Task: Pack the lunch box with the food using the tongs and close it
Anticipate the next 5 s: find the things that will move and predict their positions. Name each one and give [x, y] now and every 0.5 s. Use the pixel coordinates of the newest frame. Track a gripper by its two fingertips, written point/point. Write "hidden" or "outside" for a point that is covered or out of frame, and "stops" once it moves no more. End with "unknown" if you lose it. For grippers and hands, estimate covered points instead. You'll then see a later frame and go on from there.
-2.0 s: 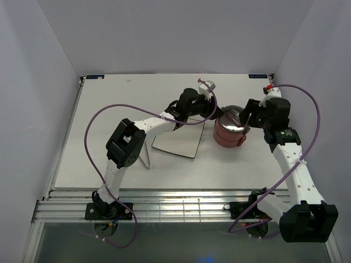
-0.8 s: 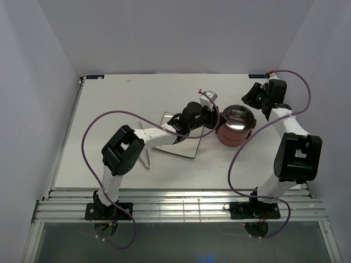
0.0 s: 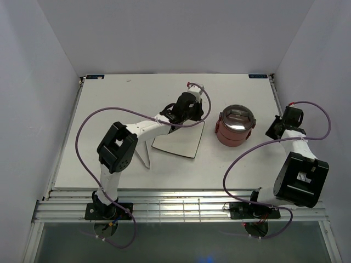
red round lunch box with clear lid: [235, 125] [235, 125] [235, 125] [230, 129] [231, 132] [232, 135] [233, 135] [233, 134] [234, 132] [232, 128] [228, 125]
robot's left gripper: [203, 113]/[203, 113] [211, 120]/[211, 120] [212, 123]/[212, 123] [217, 124]/[217, 124] [218, 125]/[218, 125] [206, 107]/[206, 107] [206, 141]/[206, 141] [220, 129]/[220, 129] [219, 119]/[219, 119] [202, 110]/[202, 110] [207, 113]/[209, 114]
robot's right gripper: [269, 134]/[270, 134] [258, 142]/[258, 142] [260, 141]/[261, 141] [243, 134]/[243, 134] [257, 134]/[257, 134] [262, 121]/[263, 122] [257, 115]/[264, 117] [238, 124]/[244, 124] [233, 127]/[240, 127] [226, 120]/[228, 121] [228, 116]/[235, 118]

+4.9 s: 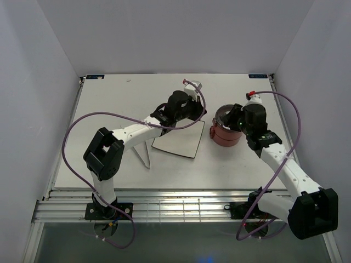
robot's left gripper: [206, 111]/[206, 111] [220, 110]/[226, 117] [228, 113]/[231, 119] [229, 116]/[231, 121] [228, 119]/[229, 124] [227, 119]/[228, 124] [227, 119]/[227, 123] [229, 119]/[229, 123] [222, 110]/[230, 124] [199, 91]/[214, 102] [172, 116]/[188, 123]
robot's right gripper: [224, 117]/[230, 119] [252, 117]/[262, 121] [259, 127]/[262, 129] [255, 133]/[255, 133] [250, 131]/[250, 131] [247, 133]/[247, 133] [241, 130]/[241, 130] [250, 131]/[250, 131] [252, 123]/[267, 128] [238, 106]/[253, 108] [231, 113]/[246, 112]

